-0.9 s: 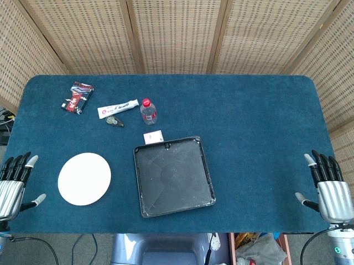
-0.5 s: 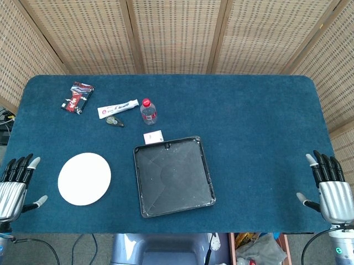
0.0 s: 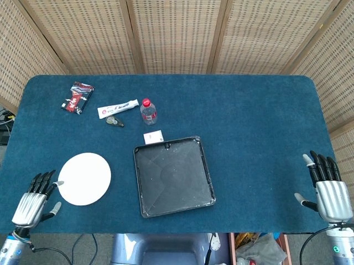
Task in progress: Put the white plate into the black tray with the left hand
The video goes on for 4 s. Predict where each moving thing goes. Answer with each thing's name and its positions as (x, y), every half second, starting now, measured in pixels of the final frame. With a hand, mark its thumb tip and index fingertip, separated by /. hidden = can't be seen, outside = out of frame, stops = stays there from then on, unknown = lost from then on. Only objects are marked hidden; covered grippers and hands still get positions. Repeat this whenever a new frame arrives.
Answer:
white round plate: (84, 179) (84, 179) (84, 179) (85, 175) (85, 171) (92, 161) (134, 164) (171, 169) (181, 171)
left robot hand: (60, 203)/(63, 183) (72, 208)/(76, 190) (78, 207)/(81, 190) (80, 202)/(84, 188) (75, 192)/(78, 185) (80, 174)/(83, 170) (123, 170)/(126, 168) (158, 174)/(162, 172) (165, 179)/(169, 177)
right robot hand: (295, 194)/(304, 155) (296, 194)/(306, 155) (297, 194)/(308, 154) (296, 194)/(307, 154) (295, 194)/(305, 155) (294, 194)/(305, 154) (296, 191)/(307, 152) (297, 189)/(309, 150) (298, 189)/(309, 150)

